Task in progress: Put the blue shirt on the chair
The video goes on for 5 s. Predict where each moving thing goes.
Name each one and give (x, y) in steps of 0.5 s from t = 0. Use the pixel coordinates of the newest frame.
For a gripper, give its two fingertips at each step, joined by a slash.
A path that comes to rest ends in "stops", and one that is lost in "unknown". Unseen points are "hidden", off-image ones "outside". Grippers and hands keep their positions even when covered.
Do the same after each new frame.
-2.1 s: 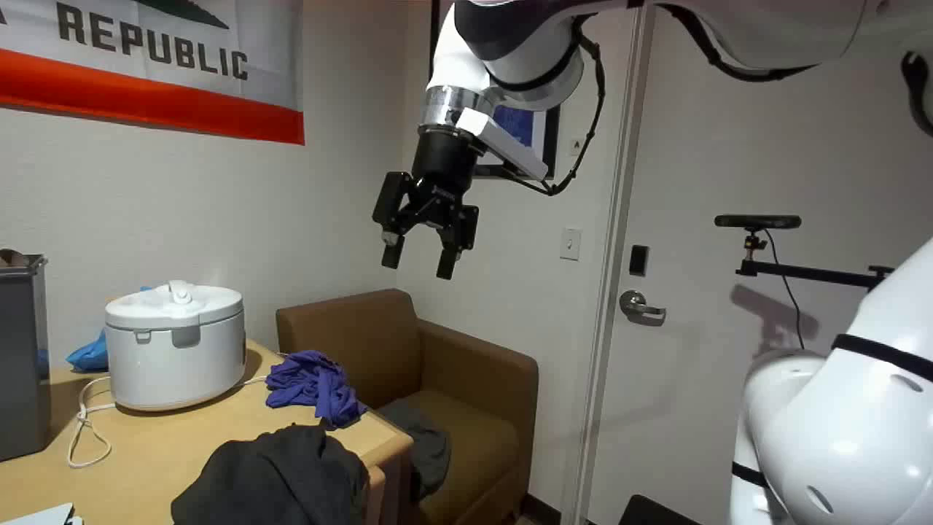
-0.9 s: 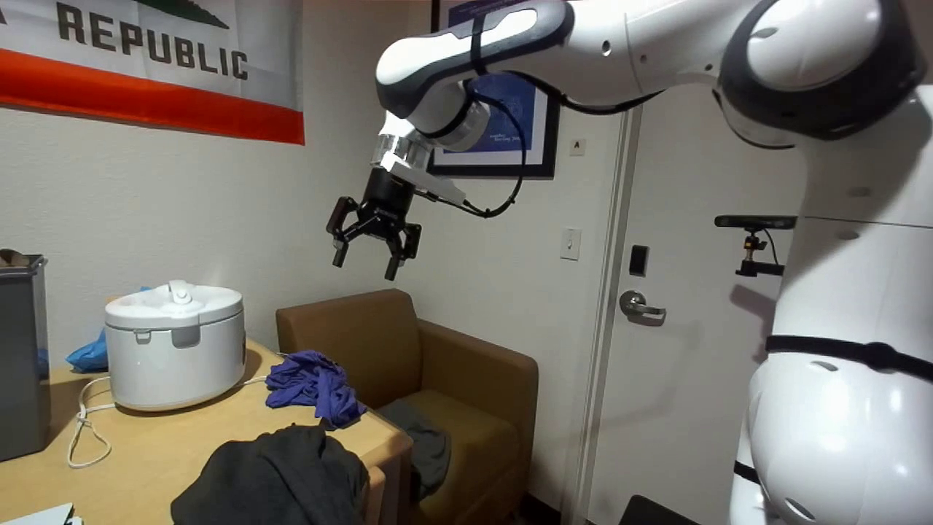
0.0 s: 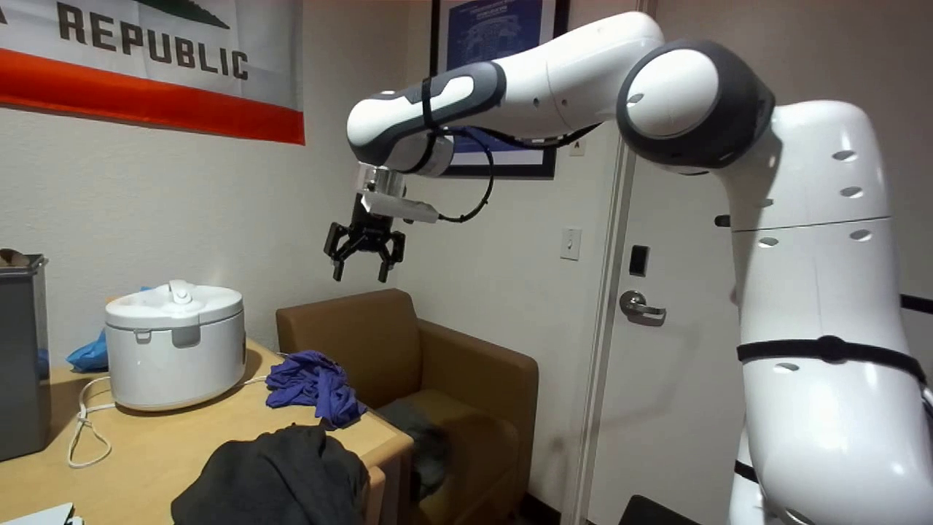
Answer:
blue shirt: (313, 386) (313, 386) (313, 386) (313, 386) (313, 386) (313, 386) (313, 386) (313, 386) (312, 380) (314, 366) (325, 341)
gripper: (380, 281)/(339, 279) (381, 322)/(344, 328) (379, 327)/(343, 335) (366, 337)/(332, 343) (361, 365)/(328, 374) (352, 378)/(318, 387) (354, 385)/(323, 393) (345, 389)/(333, 393) (339, 380)/(336, 381) (337, 339)/(334, 340) (337, 294)/(334, 294)

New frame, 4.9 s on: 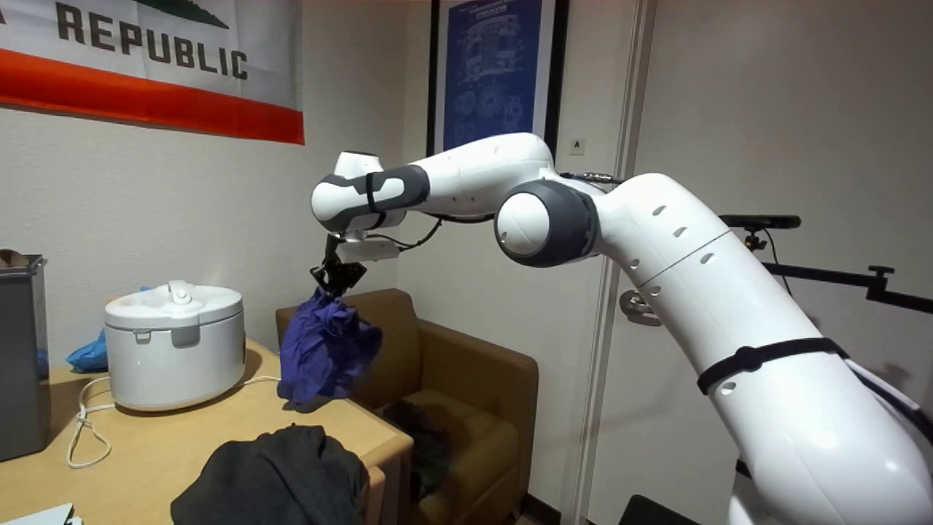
blue shirt: (325, 349) (324, 321) (338, 309) (337, 313) (341, 309) (315, 309) (294, 309) (291, 299) (290, 306) (247, 337) (211, 374)
gripper: (337, 304)/(333, 304) (341, 269)/(337, 270) (351, 254)/(347, 255) (352, 258)/(348, 259) (351, 252)/(348, 254) (331, 245)/(328, 247) (314, 234)/(310, 236) (312, 221)/(308, 223) (311, 226)/(307, 228) (279, 249)/(274, 251) (237, 259)/(232, 263)

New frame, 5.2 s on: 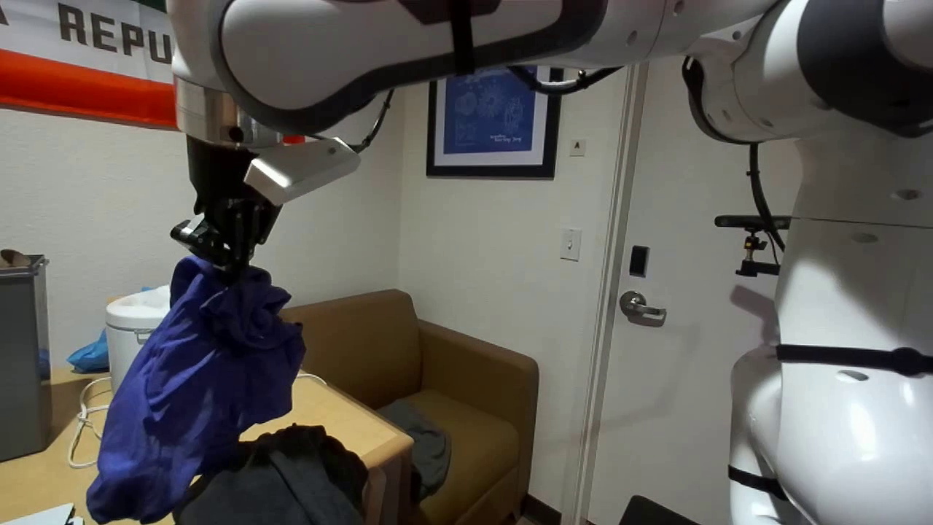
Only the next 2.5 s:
blue shirt: (198, 391) (208, 422) (230, 436) (266, 477) stops
gripper: (235, 277)/(229, 280) (245, 328)/(239, 332) (280, 336)/(274, 341) (316, 353)/(288, 373) (331, 318)/(268, 358) (337, 255)/(272, 286)

